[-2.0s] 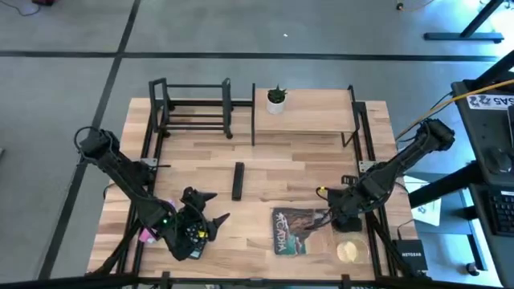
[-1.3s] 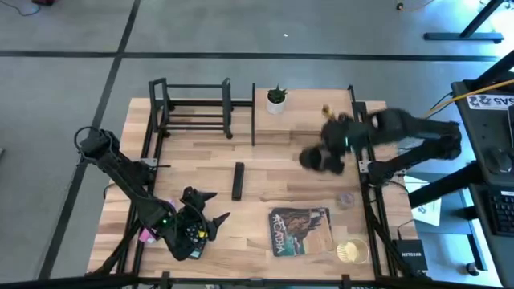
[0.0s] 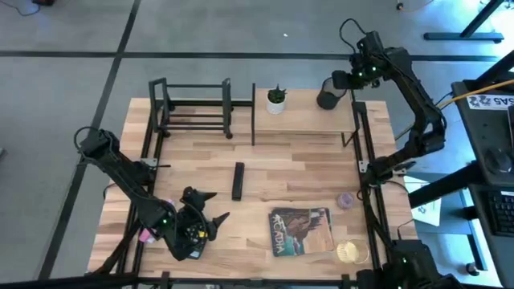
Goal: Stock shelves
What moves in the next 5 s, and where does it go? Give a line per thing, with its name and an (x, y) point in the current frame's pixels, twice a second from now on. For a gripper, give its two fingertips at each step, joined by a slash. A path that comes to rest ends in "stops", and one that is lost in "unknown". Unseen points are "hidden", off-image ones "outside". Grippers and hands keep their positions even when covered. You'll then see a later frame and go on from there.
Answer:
right gripper: (336, 87)/(333, 83) (337, 88)/(333, 83) (345, 81)/(339, 69) (343, 74)/(338, 63) (327, 128)/(326, 118) (320, 184)/(315, 175) (317, 232)/(308, 223) (329, 247)/(322, 230) (351, 255)/(344, 239) (351, 253)/(345, 241) (352, 251)/(347, 243)

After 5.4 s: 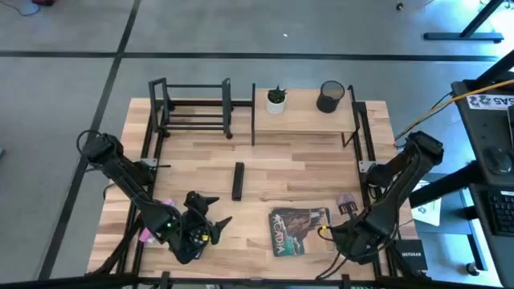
gold wire cup: hidden hidden (276, 162) (273, 163) (276, 164) (276, 165) (276, 165) (274, 164) (268, 149) (267, 144) (266, 142)
right gripper: (352, 249)/(349, 244) (320, 209)/(316, 204) (288, 169)/(284, 165) (277, 161)/(274, 158) (278, 162)/(273, 159) (292, 169)/(282, 164) (298, 173)/(284, 169) (292, 153)/(280, 152) (291, 140)/(280, 136) (291, 139)/(281, 134) (285, 143)/(277, 138)

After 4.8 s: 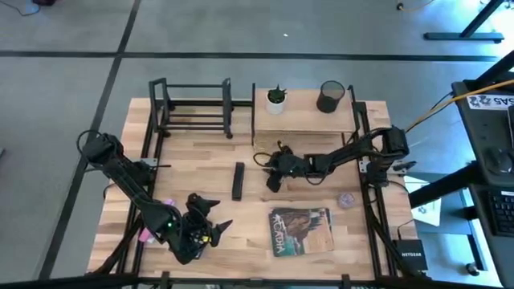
right gripper: (287, 147)/(279, 142) (282, 137)/(274, 132) (289, 149)/(280, 147) (334, 182)/(325, 169) (348, 202)/(339, 188) (348, 205)/(341, 193) (343, 194)/(335, 185) (330, 166)/(320, 159) (317, 138)/(305, 133) (308, 119)/(295, 116) (306, 114)/(293, 111)

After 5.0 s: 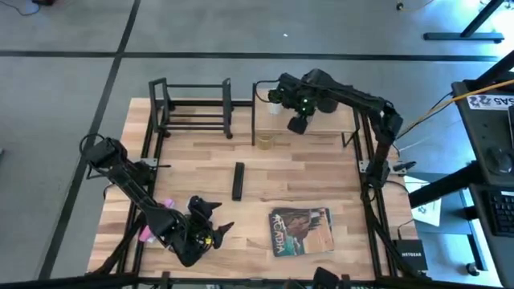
right gripper: (306, 114)/(293, 111) (304, 109)/(291, 106) (303, 106)/(290, 103) (305, 106)/(292, 102) (307, 106)/(292, 102) (306, 104)/(288, 100) (299, 102)/(281, 98) (296, 101)/(277, 97) (298, 117)/(279, 112) (287, 197)/(278, 180) (270, 237)/(268, 214)

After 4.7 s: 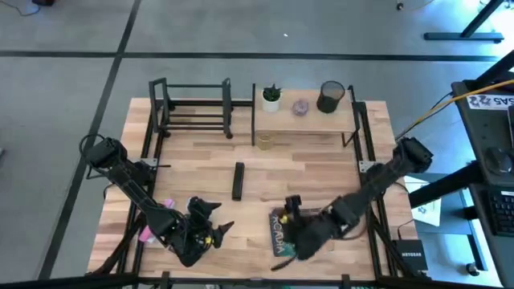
left gripper: (222, 204)/(234, 222) (222, 204)/(234, 221) (221, 209)/(234, 226) (222, 207)/(236, 222) (209, 204)/(223, 217) (194, 202)/(208, 212) (188, 200)/(202, 208) (189, 199)/(202, 207) (212, 195)/(224, 203) (252, 188)/(264, 195) (269, 183)/(281, 189)
right gripper: (283, 232)/(278, 210) (260, 242)/(260, 217) (256, 249)/(258, 224) (260, 248)/(263, 226) (260, 248)/(264, 226) (260, 248)/(264, 226) (260, 248)/(264, 226) (260, 248)/(264, 226) (277, 248)/(285, 225) (295, 246)/(306, 222) (300, 245)/(311, 222)

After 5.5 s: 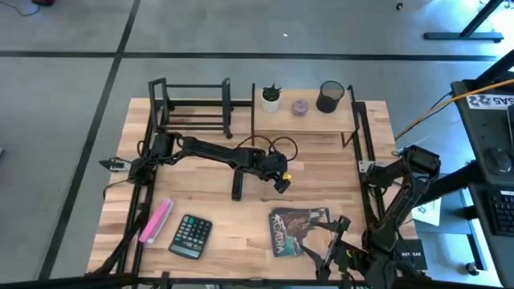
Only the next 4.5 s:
small pale blue jar: hidden (275, 182) (275, 182) (275, 182) (275, 182) (277, 171) (279, 164) (280, 157) (281, 150) (283, 148)
left gripper: (271, 178)/(284, 185) (269, 177)/(285, 183) (255, 193)/(271, 204) (234, 222)/(247, 238) (234, 218)/(248, 234) stops
right gripper: (300, 245)/(311, 222) (297, 240)/(310, 219) (285, 231)/(296, 212) (267, 218)/(274, 202) (263, 208)/(269, 197) (274, 178)/(287, 168) (278, 166)/(292, 160) (281, 155)/(297, 152) (284, 144)/(301, 145) (285, 141)/(303, 143)

